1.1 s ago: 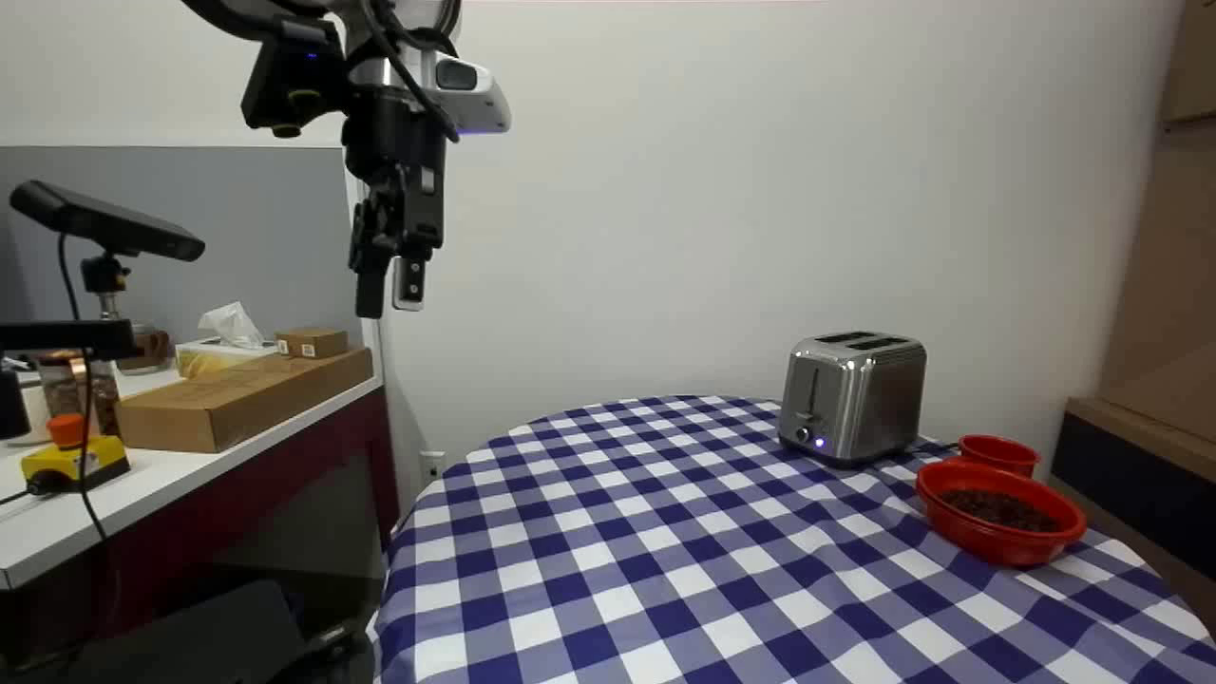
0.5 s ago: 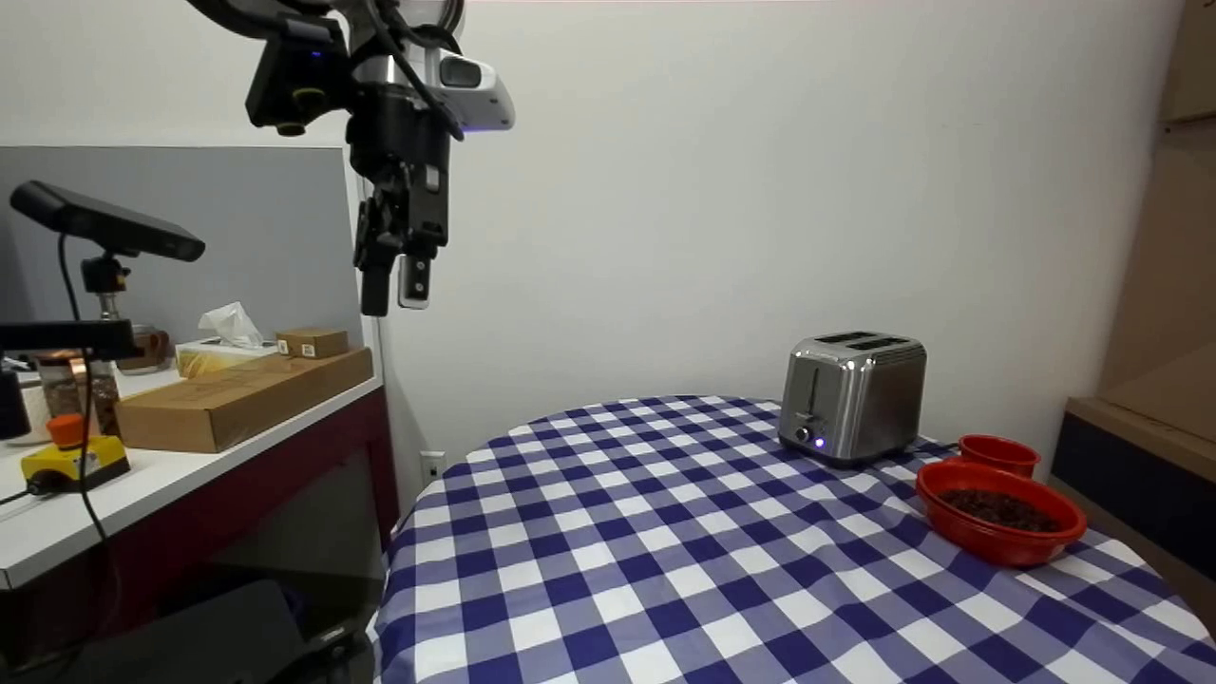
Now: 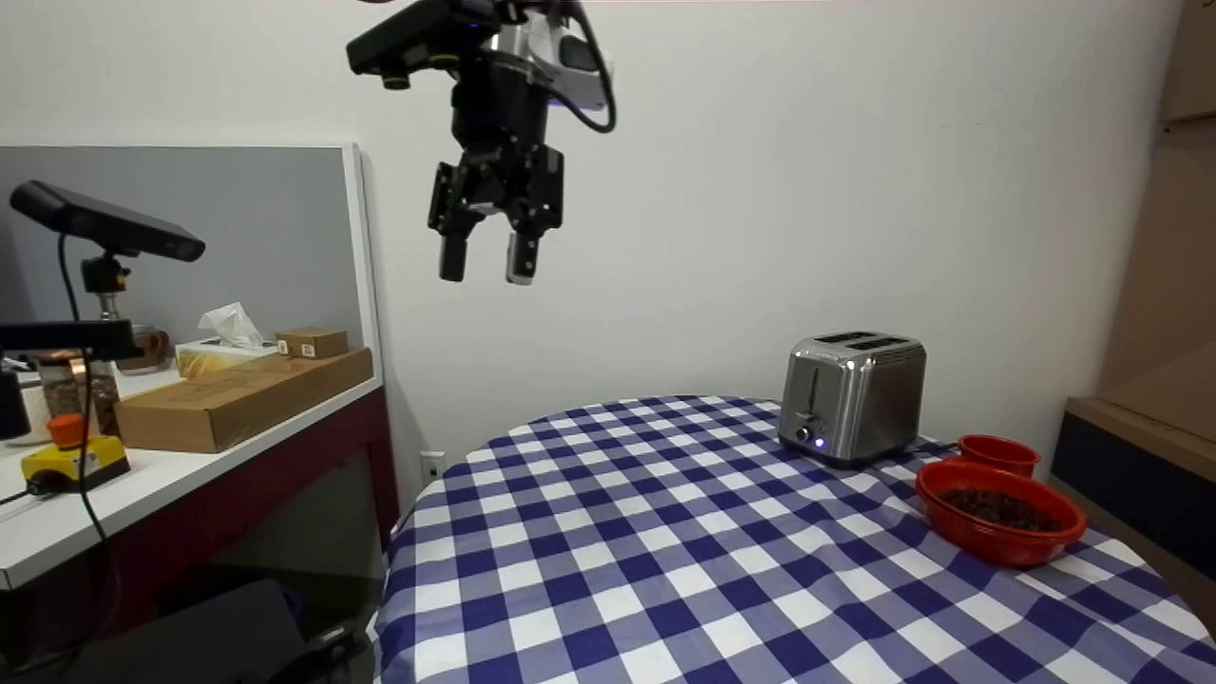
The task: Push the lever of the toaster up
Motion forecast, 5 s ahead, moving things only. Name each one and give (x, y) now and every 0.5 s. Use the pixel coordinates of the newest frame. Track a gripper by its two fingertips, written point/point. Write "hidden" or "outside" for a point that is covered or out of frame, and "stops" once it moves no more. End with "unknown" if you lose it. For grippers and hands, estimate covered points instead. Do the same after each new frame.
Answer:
gripper: (517, 285)/(456, 284) (702, 291)/(623, 302) (778, 329)/(707, 340) (808, 342)/(748, 346) (843, 359)/(787, 361) (847, 381)/(796, 384) (854, 406)/(804, 409) (851, 421)/(802, 424) (860, 424)/(811, 427) (869, 447)/(820, 449) (867, 452)/(819, 453)

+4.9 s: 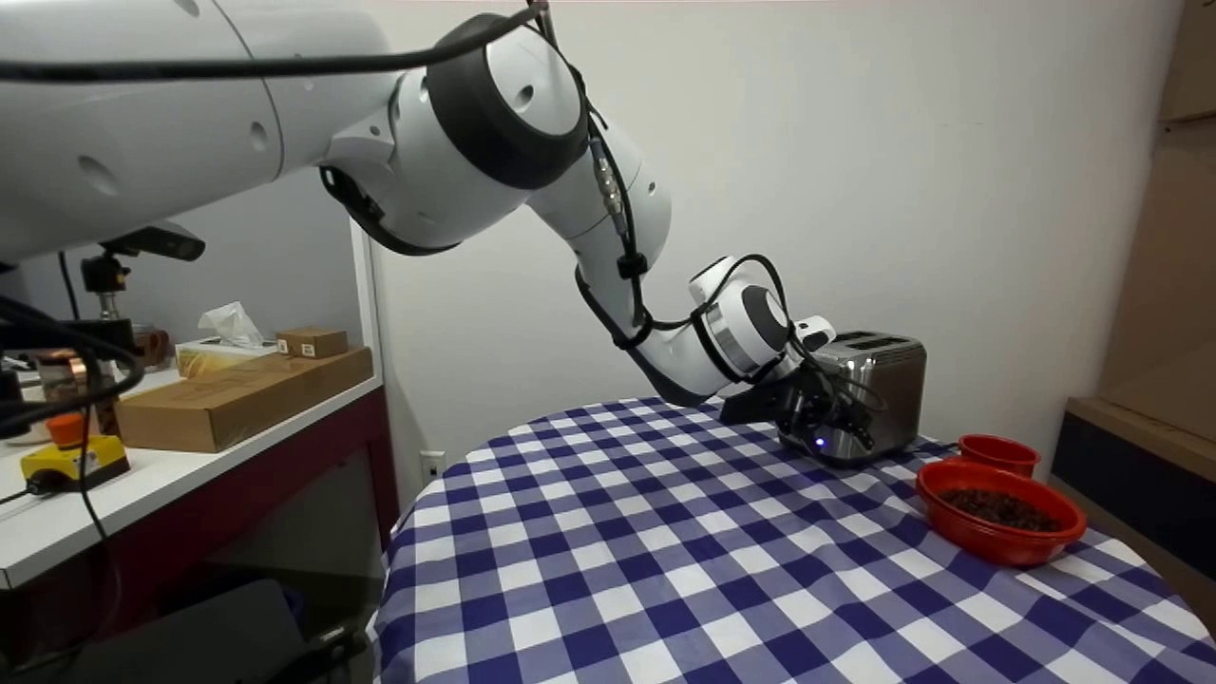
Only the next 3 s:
black toaster lever: (806, 416) (808, 394) (809, 380) stops
gripper: (867, 451)/(819, 452) (870, 443)/(823, 444) (860, 441)/(814, 442) (812, 427)/(764, 427) (761, 379)/(704, 379) (657, 335)/(599, 323) (643, 271)/(574, 270)

